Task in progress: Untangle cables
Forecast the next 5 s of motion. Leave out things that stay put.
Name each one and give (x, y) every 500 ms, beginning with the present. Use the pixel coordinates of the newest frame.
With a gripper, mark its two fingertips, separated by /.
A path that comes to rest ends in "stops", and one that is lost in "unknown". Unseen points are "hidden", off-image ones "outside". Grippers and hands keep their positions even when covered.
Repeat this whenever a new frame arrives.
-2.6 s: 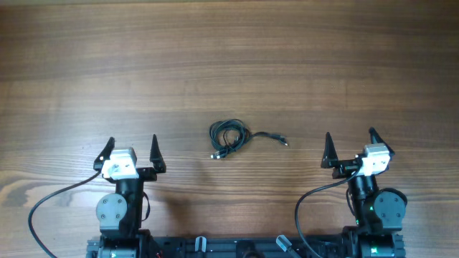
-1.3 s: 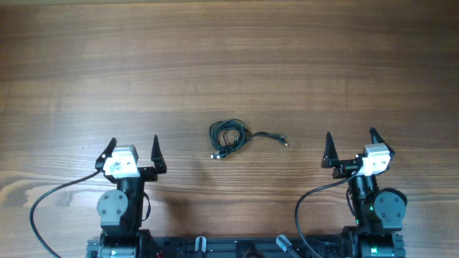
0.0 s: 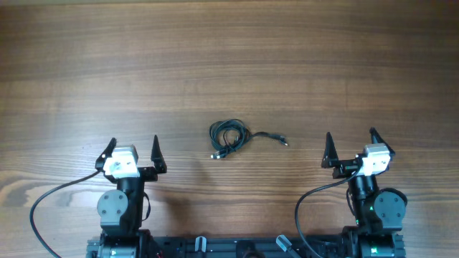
robot's left gripper: (115, 139)/(154, 136) (115, 139)/(154, 136) (115, 139)/(154, 136) (146, 125)/(185, 144) (137, 110)/(176, 124) (184, 110)/(209, 107) (170, 118)/(202, 105) (173, 117)/(205, 105) (178, 118)/(208, 105) (192, 119)/(222, 105) (196, 124)/(223, 112)
robot's right gripper: (329, 133)/(369, 129) (329, 133)/(369, 129) (330, 130)/(372, 123) (318, 159)/(341, 129) (344, 145)/(389, 131) (295, 123)/(318, 126) (267, 155)/(298, 158) (267, 149)/(298, 161) (267, 148)/(297, 160) (265, 140)/(294, 151) (263, 126)/(293, 137)

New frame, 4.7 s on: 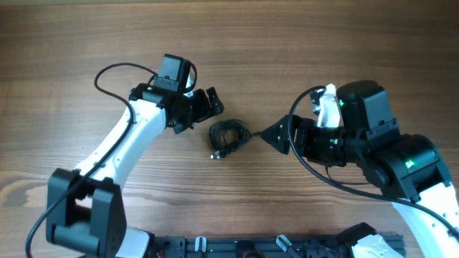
tangled black cables: (236, 137) (236, 137) (236, 137) (236, 137) (236, 137) (236, 137) (236, 137) (239, 136) (247, 133) (255, 130) (264, 124)
robot's left gripper: (194, 121)/(223, 108) (201, 128)/(227, 118) (200, 136)/(223, 130) (203, 138)/(221, 134) (208, 142)/(223, 139) (209, 136)/(221, 133) (206, 139)/(216, 136) (211, 139)/(211, 139) (221, 124)/(221, 124) (241, 122)/(241, 122) (258, 117)/(258, 117)
robot's right gripper: (264, 134)/(293, 144) (259, 125)/(290, 137) (254, 126)/(284, 139) (254, 125)/(284, 139) (254, 125)/(283, 139) (254, 124)/(283, 139) (254, 124)/(283, 138) (253, 122)/(282, 137) (262, 116)/(293, 131) (265, 115)/(297, 129) (277, 117)/(305, 127)

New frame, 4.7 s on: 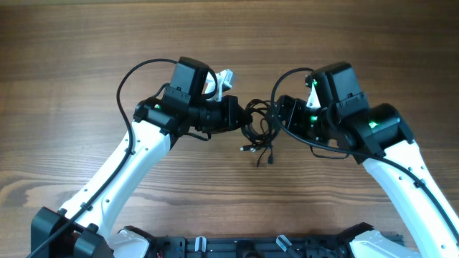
tangled black cables: (260, 128) (268, 122) (268, 129) (259, 124) (248, 123) (224, 135) (228, 135) (249, 129) (265, 122) (263, 118) (261, 113)
robot's left gripper: (251, 119)/(251, 119) (259, 111)/(259, 111) (259, 112)/(259, 112) (241, 117)/(241, 117) (230, 118)/(230, 118) (223, 118)/(223, 118) (232, 108)/(232, 108) (256, 106)/(257, 106) (262, 105)/(262, 105) (232, 114)/(232, 114) (222, 113)/(222, 113)
robot's right gripper: (268, 116)/(298, 128) (282, 119)/(303, 126) (281, 126)/(281, 127) (275, 117)/(275, 117) (260, 109)/(260, 110) (288, 110)/(295, 114) (270, 104)/(290, 114) (262, 110)/(286, 120) (268, 117)/(269, 117) (269, 101)/(270, 101) (311, 105)/(313, 106)

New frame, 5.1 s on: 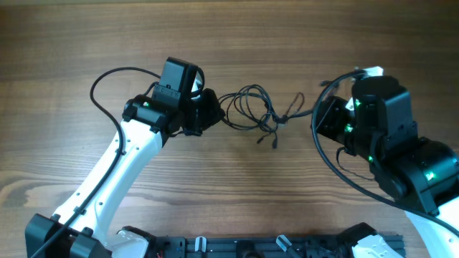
tangled black cables: (261, 112) (256, 112) (251, 112) (262, 115) (272, 112) (263, 106) (247, 124) (232, 129) stops
robot's left gripper: (222, 113)/(222, 113) (246, 93)/(246, 93) (266, 87)/(266, 87) (270, 88)/(270, 88) (263, 99)/(263, 99) (219, 107)/(219, 107) (200, 112)/(200, 112) (221, 96)/(221, 96) (212, 121)/(239, 102) (188, 122)/(216, 101) (185, 123)/(213, 102)
robot's right gripper: (319, 106)/(320, 107) (308, 101)/(329, 116) (268, 108)/(293, 115) (257, 105)/(275, 111) (271, 101)/(272, 101) (317, 89)/(317, 90) (356, 106)/(368, 115) (311, 102)/(338, 119) (287, 96)/(320, 111) (316, 96)/(353, 113) (267, 103)/(296, 111)

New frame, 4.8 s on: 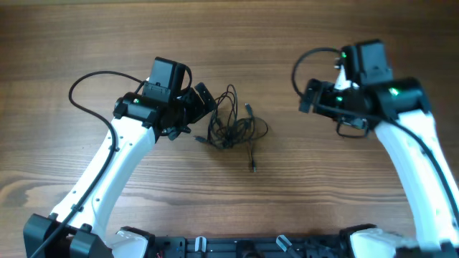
tangled black cables: (232, 127) (232, 127) (232, 127) (228, 124) (227, 114) (224, 110) (230, 106) (234, 110) (232, 109) (228, 106) (225, 105)
robot's left gripper: (185, 123)/(213, 101) (174, 124)/(201, 100) (166, 129)/(192, 104) (166, 130)/(192, 105) (193, 118)/(215, 103) (194, 119)/(194, 118) (199, 114)/(199, 114) (219, 92)/(219, 92) (220, 83)/(221, 82) stops
robot's right gripper: (300, 101)/(336, 113) (235, 110)/(259, 111) (219, 121)/(241, 120) (216, 117)/(217, 117) (204, 75)/(204, 75) (246, 82)/(247, 82) (286, 90)/(299, 94) (239, 95)/(271, 99) (225, 116)/(252, 115) (227, 120)/(238, 118) (227, 119)/(227, 119)

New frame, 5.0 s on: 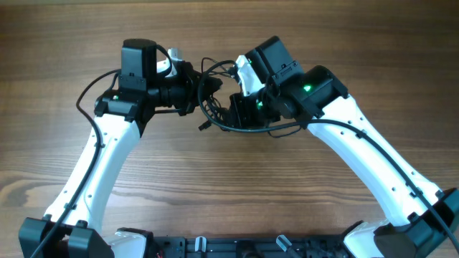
tangled black cables: (225, 105) (217, 104) (225, 113) (227, 115) (232, 110) (226, 113) (225, 117) (229, 109) (246, 125) (250, 116) (245, 107)
robot's left gripper: (219, 85)/(219, 84) (183, 115)/(184, 114) (199, 109)/(199, 108) (220, 93)/(221, 92) (225, 82)/(225, 81) (226, 82)/(226, 82) (201, 107)/(201, 106) (180, 118)/(194, 102) (222, 92)/(233, 82) (207, 113)/(224, 97) (194, 117)/(214, 100)
robot's right gripper: (227, 119)/(227, 119) (238, 99)/(238, 99) (256, 72)/(256, 72) (260, 84)/(290, 91) (226, 109)/(255, 114) (232, 113)/(235, 113) (245, 93)/(245, 93) (288, 70)/(289, 70) (298, 74)/(298, 74) (270, 16)/(270, 16) (290, 11)/(290, 11)

